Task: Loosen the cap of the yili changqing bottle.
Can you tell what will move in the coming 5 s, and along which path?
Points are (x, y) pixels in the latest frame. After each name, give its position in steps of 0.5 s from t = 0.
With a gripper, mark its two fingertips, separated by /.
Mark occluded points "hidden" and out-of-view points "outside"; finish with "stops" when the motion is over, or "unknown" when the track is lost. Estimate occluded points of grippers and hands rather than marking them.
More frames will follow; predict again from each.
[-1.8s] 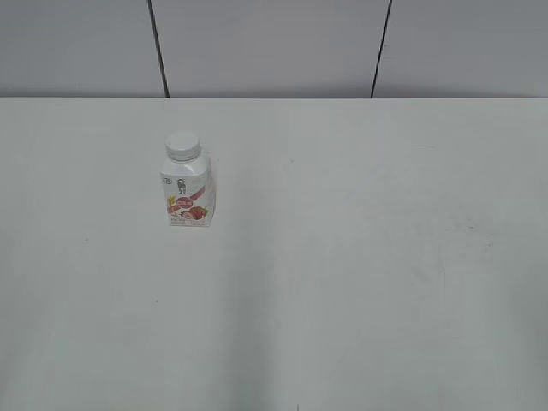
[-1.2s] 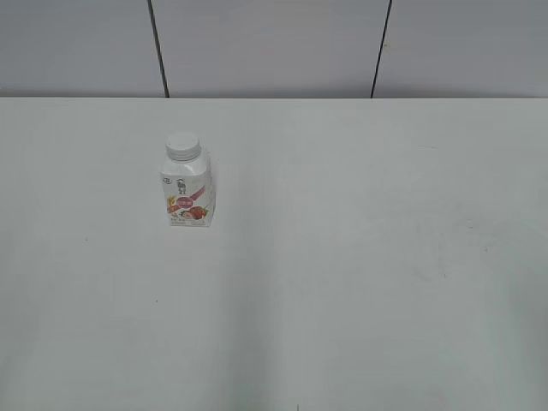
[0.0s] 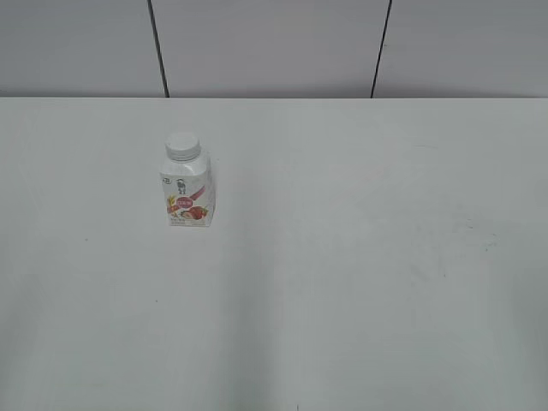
robot's left gripper: outside outside outside outside outside outside (72, 131)/(104, 147) (144, 165)/(162, 185) (164, 176)/(177, 202) (177, 181)/(185, 205) (190, 175)/(197, 201)

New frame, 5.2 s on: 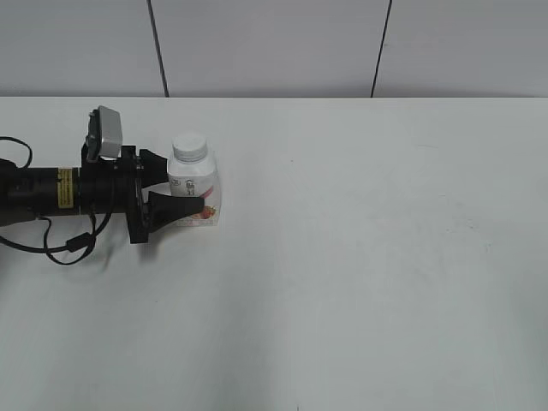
white yogurt bottle: (194, 183) (198, 184) (198, 184) (206, 189) (221, 198) (235, 207) (249, 215) (263, 224) stops
white bottle cap: (190, 146) (193, 146) (193, 146) (203, 151) (218, 160) (234, 168) (249, 176) (265, 184) stops
robot's left gripper: (199, 179)/(204, 203) (201, 181)/(205, 200) (201, 181)/(205, 200) (202, 181)/(207, 199) (203, 182)/(207, 199) (228, 195)/(230, 214) (249, 207)/(250, 228) (266, 220)/(266, 242) stops
robot's right gripper: outside outside outside (546, 140)/outside (474, 102)/(509, 103) (348, 115)/(380, 112) (265, 144)/(298, 138) (244, 152)/(287, 143) (244, 175)/(286, 164) (243, 196)/(281, 184) (252, 194)/(280, 183)

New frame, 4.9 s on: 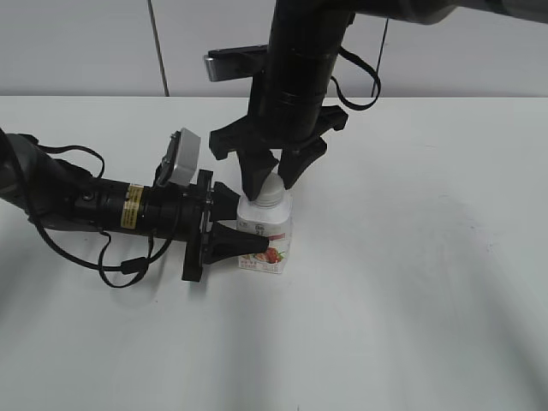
white bottle cap: (266, 187) (266, 187) (266, 185) (264, 173) (276, 152) (325, 116) (446, 158) (444, 216) (431, 224) (423, 225) (422, 225)
robot's left gripper: (268, 222)/(268, 244) (268, 223)/(268, 245) (268, 223)/(268, 245) (268, 223)/(268, 245) (268, 223)/(268, 245) (268, 222)/(268, 244) (269, 213)/(271, 234) (269, 211)/(271, 232) (269, 211)/(271, 231) (266, 214)/(267, 240) (214, 195)/(213, 228)
robot's right gripper: (251, 194)/(280, 184) (266, 199)/(273, 176) (272, 198)/(268, 173) (268, 185)/(265, 159) (262, 157)/(293, 147) (301, 123)/(333, 116) (440, 161)/(474, 157) (429, 220)/(459, 218) (414, 224)/(442, 222) (400, 227)/(444, 226) (404, 204)/(448, 203)

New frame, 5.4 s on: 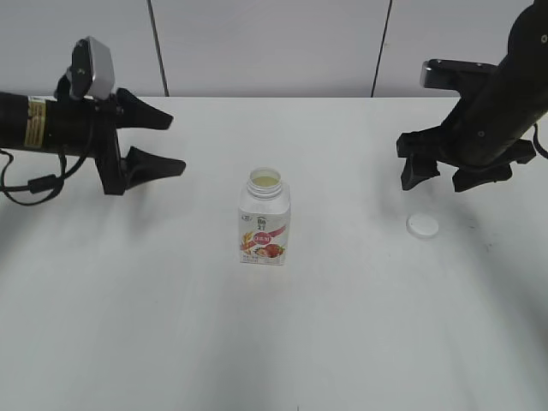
robot's left gripper: (176, 132)/(183, 165) (37, 79)/(70, 105) outside/(9, 114) outside/(16, 92) outside outside outside outside stops
robot's right gripper: (406, 186)/(452, 186) (402, 146)/(448, 146) (414, 104)/(462, 100) (447, 97)/(498, 88) (493, 84)/(545, 76) (519, 60)/outside outside outside outside outside outside

